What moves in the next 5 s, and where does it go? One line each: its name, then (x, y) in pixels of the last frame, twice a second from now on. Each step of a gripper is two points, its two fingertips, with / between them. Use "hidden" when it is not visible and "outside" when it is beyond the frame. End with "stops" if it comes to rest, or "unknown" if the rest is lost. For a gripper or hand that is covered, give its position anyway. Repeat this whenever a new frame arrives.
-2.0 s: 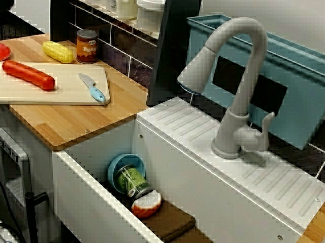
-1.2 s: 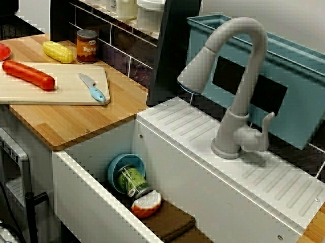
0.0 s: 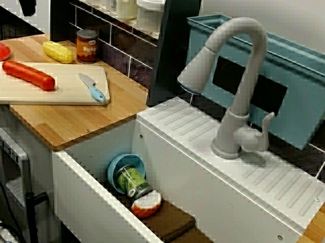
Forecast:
black robot gripper: (0, 15)/(28, 16) (0, 20)/(26, 18) (0, 29)/(28, 25) (0, 39)/(28, 29) (0, 42)/(27, 30) (15, 42)/(43, 30) (30, 43)/(59, 30) (50, 47)/(80, 34) (64, 61)/(94, 50) (68, 62)/(100, 54) (69, 62)/(101, 56)

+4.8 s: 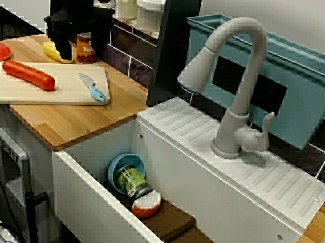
black robot gripper: (67, 60)/(100, 54) (71, 63)/(103, 58) (71, 62)/(103, 58) (75, 65)/(106, 61) (77, 71)/(106, 69) (75, 78)/(103, 76) (73, 88)/(100, 85) (77, 94)/(103, 90) (85, 97)/(109, 92) (91, 99)/(113, 94) (91, 99)/(112, 95)

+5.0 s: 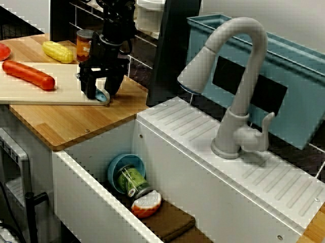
toy knife with blue handle: (92, 88) (95, 88) (94, 87) (90, 85) (87, 83) (86, 77) (83, 70) (76, 68) (70, 66) (63, 64) (56, 63)
black robot gripper: (91, 99)/(112, 95) (96, 97)/(108, 94) (94, 97)/(106, 94) (90, 93)/(103, 91) (87, 92)/(100, 89) (86, 86)/(99, 84) (83, 79)/(95, 76) (76, 77)/(89, 75) (69, 75)/(82, 73) (61, 73)/(75, 71) (54, 73)/(68, 70)

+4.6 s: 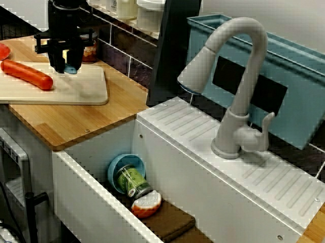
toy knife with blue handle: (61, 63) (54, 63) (47, 62) (44, 63) (42, 65) (40, 67) (38, 70) (37, 73) (38, 78) (38, 83) (38, 84)
black robot gripper: (60, 73)/(74, 70) (53, 72)/(67, 70) (45, 72)/(59, 70) (41, 73)/(55, 71) (38, 76)/(53, 73) (36, 78)/(51, 75) (34, 80)/(49, 78) (33, 84)/(48, 81) (32, 88)/(48, 86) (32, 92)/(48, 89) (32, 94)/(48, 91)

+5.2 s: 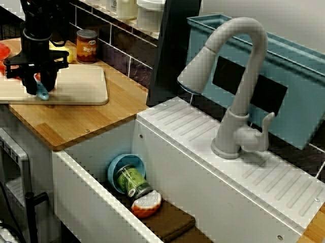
toy knife with blue handle: (39, 85) (40, 88) (42, 92) (42, 90) stops
red toy sausage: (26, 75) (25, 76) (24, 77) (20, 70) (16, 64) (15, 67) stops
black robot gripper: (32, 94)/(48, 91) (33, 96)/(49, 93) (35, 99)/(50, 96) (36, 99)/(51, 96) (35, 99)/(55, 95) (31, 100)/(61, 95) (30, 101)/(60, 96) (28, 101)/(57, 96) (32, 100)/(55, 96) (35, 100)/(53, 97) (37, 99)/(52, 97)

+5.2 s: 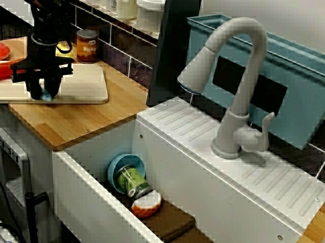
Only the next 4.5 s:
toy knife with blue handle: (40, 89) (46, 81) (49, 75) (52, 69) (53, 67) (52, 69) (51, 71) (49, 74) (45, 76) (43, 76)
black robot gripper: (36, 100)/(51, 97) (42, 91)/(57, 89) (46, 85)/(61, 83) (50, 78)/(64, 78) (51, 76)/(66, 77) (50, 78)/(64, 81) (48, 80)/(63, 83) (45, 82)/(60, 86) (42, 85)/(56, 90) (40, 86)/(54, 91)

